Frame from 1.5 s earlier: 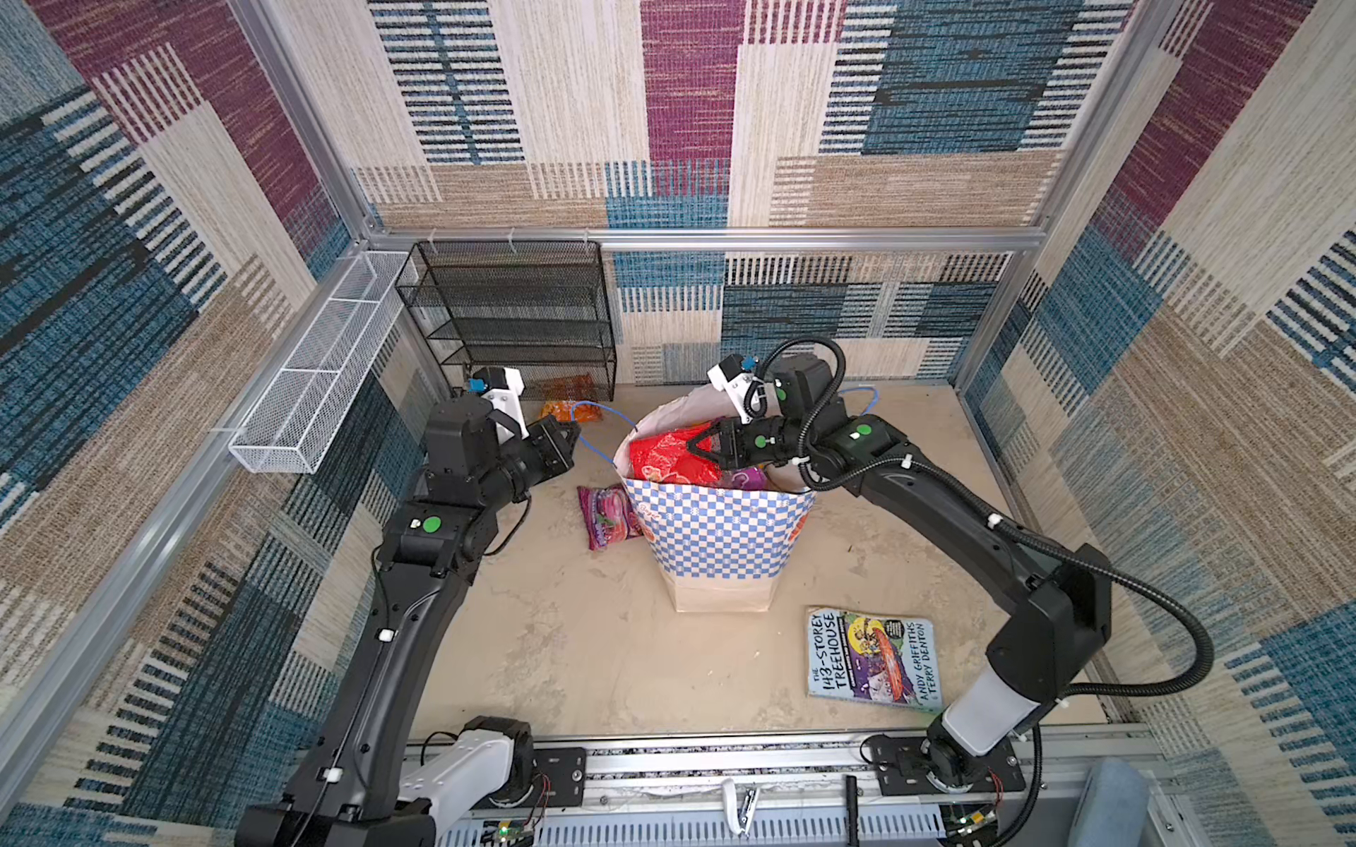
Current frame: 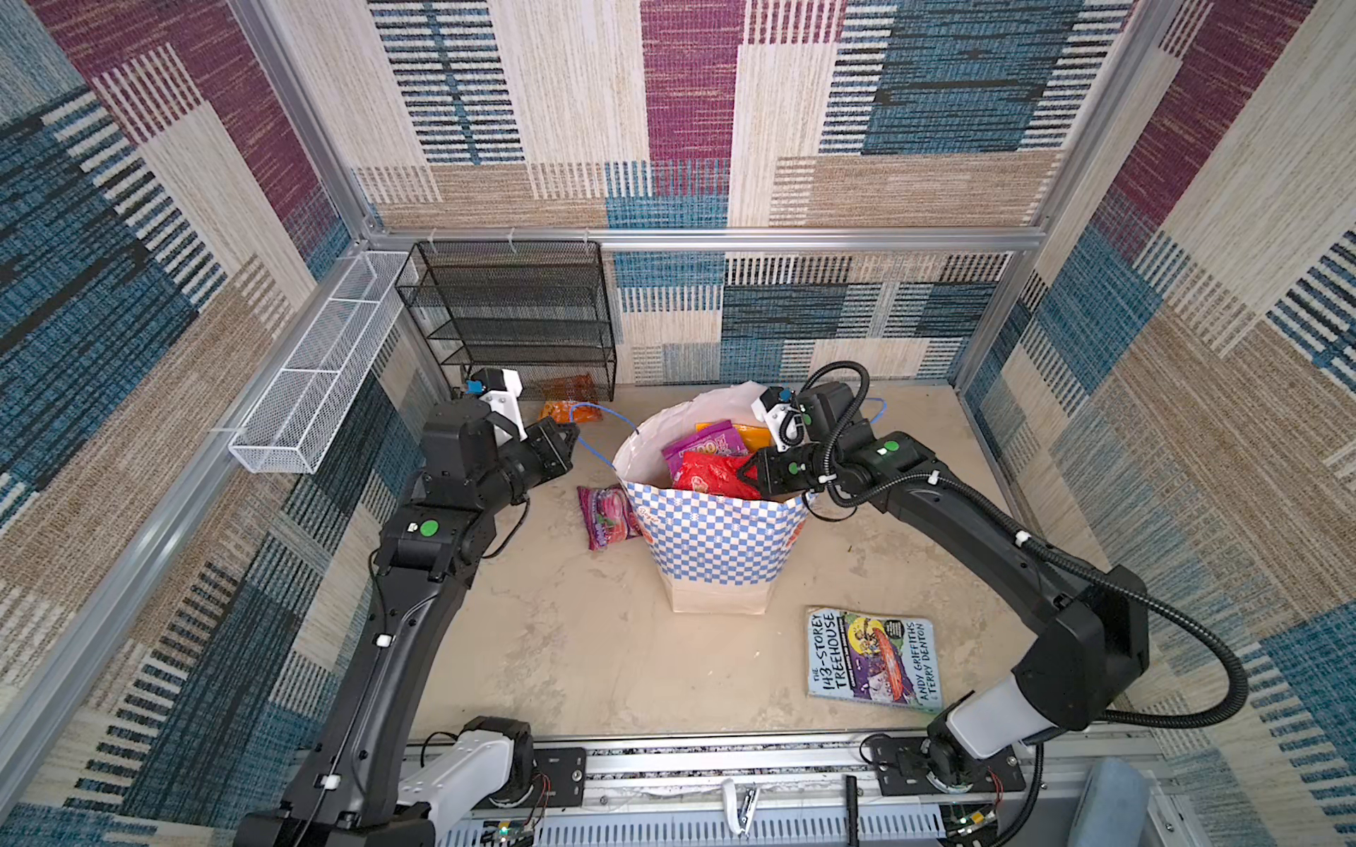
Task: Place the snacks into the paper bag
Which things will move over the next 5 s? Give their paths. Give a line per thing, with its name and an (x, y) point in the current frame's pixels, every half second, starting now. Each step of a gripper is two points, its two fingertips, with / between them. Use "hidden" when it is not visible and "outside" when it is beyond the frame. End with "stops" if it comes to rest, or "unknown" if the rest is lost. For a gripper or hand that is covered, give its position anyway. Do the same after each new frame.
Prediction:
blue checkered paper bag: (714, 498) (713, 498) (711, 498) (710, 498) (712, 497) (711, 495) (708, 491) (710, 469) (730, 454) (750, 479) (754, 479)
red snack packet: (718, 479) (715, 479) (712, 479) (711, 479) (716, 479) (714, 478) (705, 477) (703, 443) (725, 429) (746, 488) (749, 495)
purple grape candy packet: (706, 453) (704, 453) (703, 453) (702, 453) (706, 451) (705, 451) (700, 450) (704, 422) (728, 407) (746, 448) (747, 452)
robot's left gripper: (573, 427)/(575, 427) (572, 427)/(573, 426) (572, 427)/(573, 426) (571, 427)/(572, 426) (571, 427)/(572, 427) (571, 427)/(572, 427) (571, 427)/(572, 427) (646, 355)/(647, 354) (677, 341)/(678, 340) (666, 386)/(691, 380) (573, 437)/(632, 439)
robot's right gripper: (738, 474)/(745, 473) (723, 424)/(743, 420) (696, 464)/(711, 461) (691, 465)/(717, 462) (766, 362)/(814, 358) (837, 397)/(886, 409) (821, 416)/(822, 416) (786, 379)/(786, 379) (798, 348)/(798, 349) (832, 394)/(833, 394) (853, 416)/(854, 416)

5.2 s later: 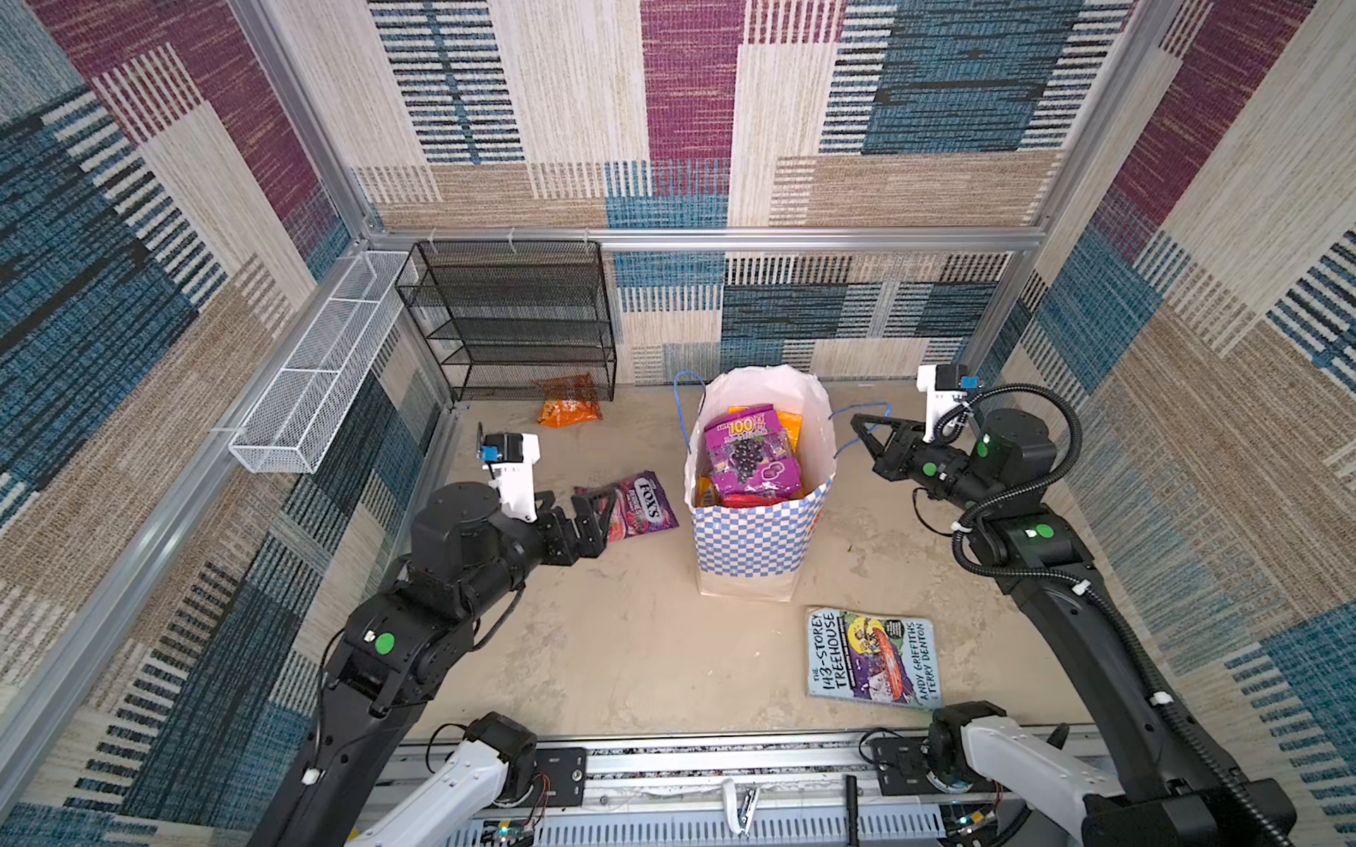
pink Fox's candy packet: (627, 508) (627, 508) (629, 510) (629, 510) (630, 509) (625, 509) (596, 494) (604, 416) (717, 363) (786, 374) (773, 401)
robot's left gripper: (556, 495)/(615, 493) (570, 560)/(616, 541) (576, 525)/(613, 505) (587, 534)/(614, 518) (601, 537)/(614, 529) (603, 527)/(605, 526) (581, 493)/(583, 492) (556, 396)/(558, 393) (699, 332)/(702, 330) (777, 348)/(781, 347) (772, 376)/(776, 375)

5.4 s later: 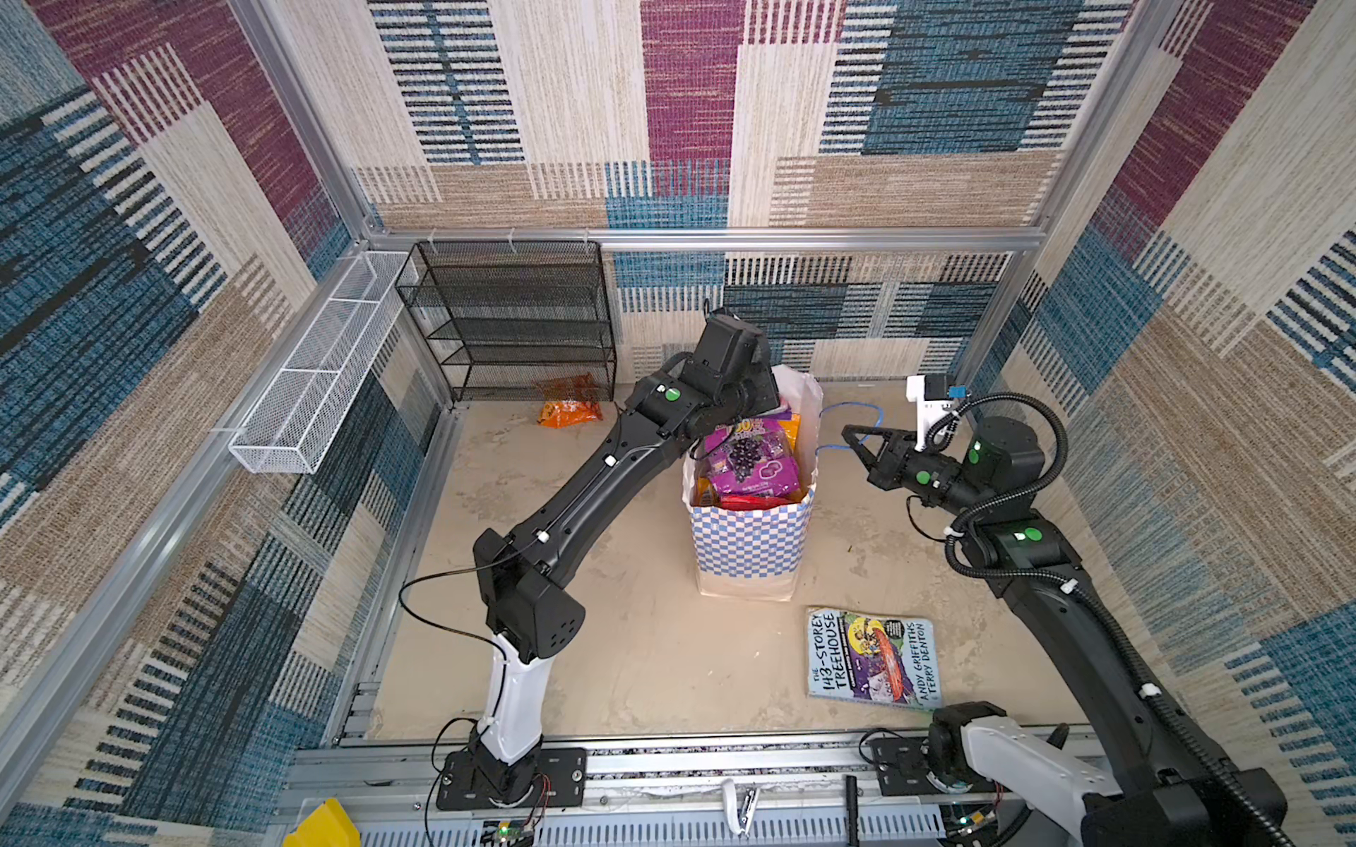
pink Fox's candy packet: (763, 430) (763, 465) stops
robot's left gripper: (766, 388)/(769, 387) (761, 404)/(791, 397) (754, 397)/(797, 395) (597, 433)/(663, 440) (518, 539)/(584, 527) (526, 526)/(575, 498) (542, 480)/(554, 459) (537, 457)/(546, 437) (538, 438)/(546, 420) (544, 426)/(550, 411) (549, 418)/(551, 412)

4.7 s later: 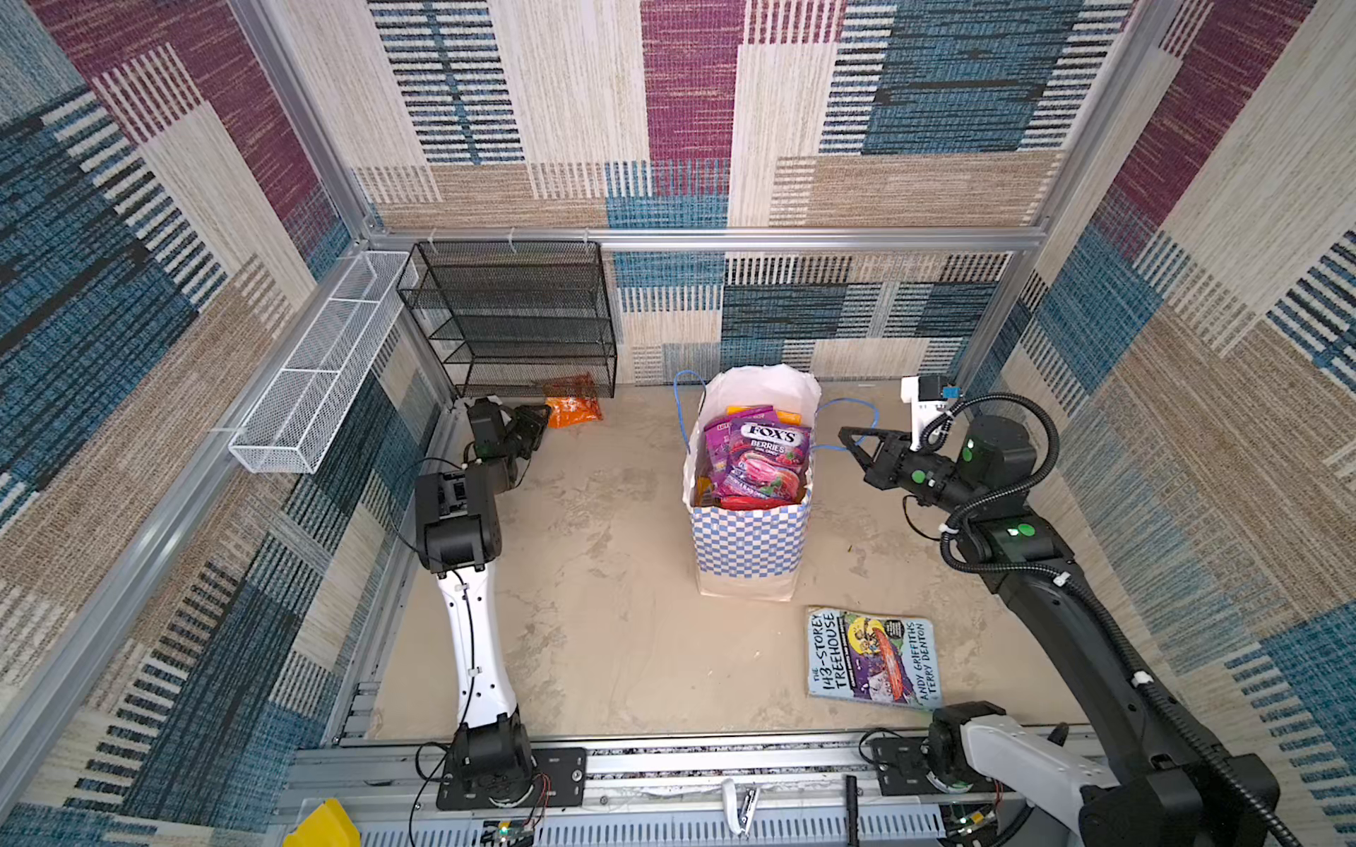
orange snack packet: (570, 400) (566, 398) (561, 436) (550, 425) (596, 399) (700, 424) (734, 438) (740, 432) (744, 431) (742, 468) (733, 470)
robot's left gripper: (546, 422)/(552, 409) (548, 412)/(549, 411) (548, 446)/(549, 445) (533, 466)/(533, 465) (543, 416)/(544, 416) (651, 431)/(652, 431) (712, 442)/(714, 442) (716, 453)/(717, 453) (714, 435)/(716, 435) (722, 486)/(724, 486) (711, 437)/(735, 434)
robot's right gripper: (840, 432)/(841, 432) (840, 432)/(841, 432) (839, 433)/(840, 433) (841, 412)/(841, 412) stops

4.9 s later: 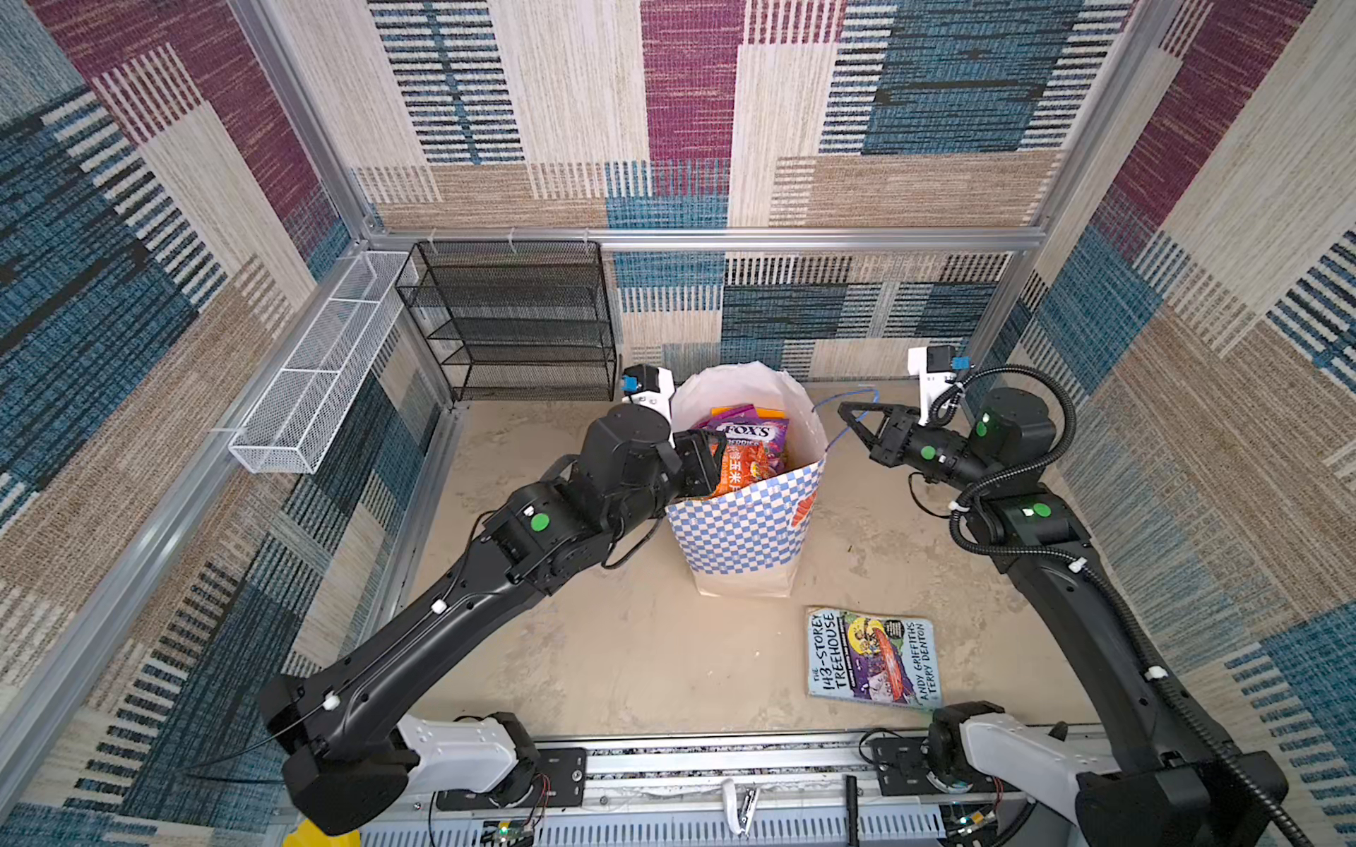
blue checkered paper bag: (746, 479) (746, 479) (746, 479) (746, 479) (746, 479) (747, 479) (744, 485) (719, 508) (703, 475) (698, 490) (691, 504)
pink Fox's candy packet: (746, 455) (748, 455) (750, 455) (750, 455) (750, 455) (750, 455) (743, 457) (717, 466) (698, 450) (699, 467) (696, 481)
orange snack packet: (733, 470) (729, 470) (727, 472) (733, 468) (733, 470) (734, 470) (731, 471) (709, 476) (698, 458) (699, 479) (695, 495)
purple grape candy packet: (729, 445) hidden hidden hidden (729, 445) (729, 445) (722, 448) (697, 461) (684, 440) (687, 454) (686, 463)
robot's left gripper: (699, 442)/(726, 438) (739, 443)/(753, 445) (737, 475)/(741, 475) (756, 442)/(770, 444) (628, 410)/(691, 406) (621, 403)/(651, 394) (670, 388)/(672, 388) (653, 386)/(654, 386) (640, 396)/(641, 395) (630, 401)/(631, 400) (618, 425)/(639, 413)
robot's right gripper: (841, 406)/(842, 406) (842, 406)/(843, 406) (843, 406)/(844, 406) (845, 406)/(846, 406) (846, 406)/(847, 406) (846, 406)/(847, 406) (847, 401)/(848, 401) (788, 370)/(788, 370) (762, 391)/(763, 391) (764, 411)/(765, 411) (767, 431)/(782, 436)

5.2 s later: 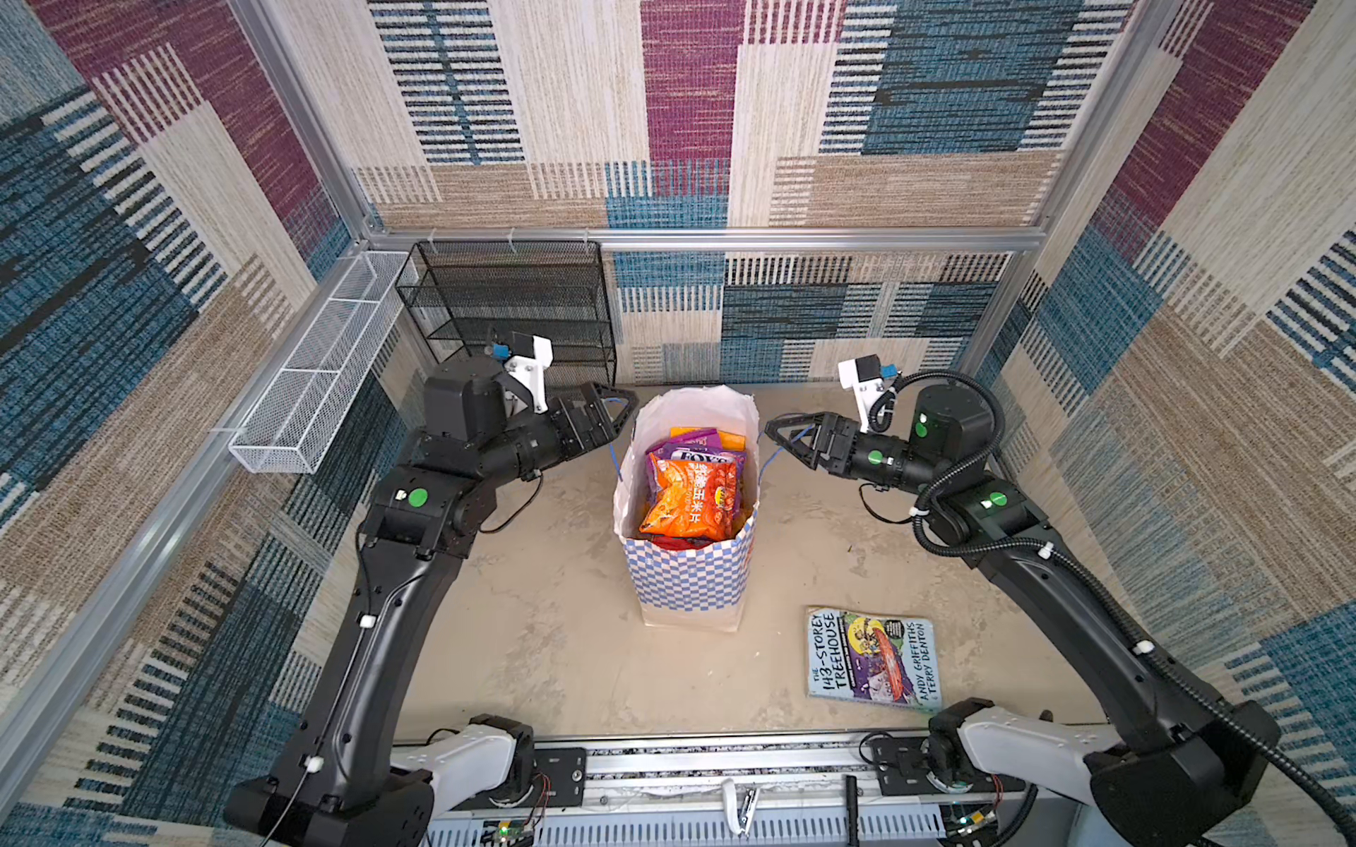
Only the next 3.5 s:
robot's left gripper: (591, 421)/(635, 398) (505, 443)/(566, 426) (477, 541)/(539, 514) (467, 565)/(523, 537) (490, 544)/(545, 529) (485, 528)/(540, 516) (496, 514)/(547, 506) (496, 513)/(549, 504)
robot's right gripper: (768, 427)/(790, 436) (835, 401)/(865, 409) (900, 415)/(955, 430) (904, 491)/(960, 510) (910, 499)/(965, 519) (898, 483)/(954, 497) (873, 493)/(927, 494) (869, 494)/(922, 493)

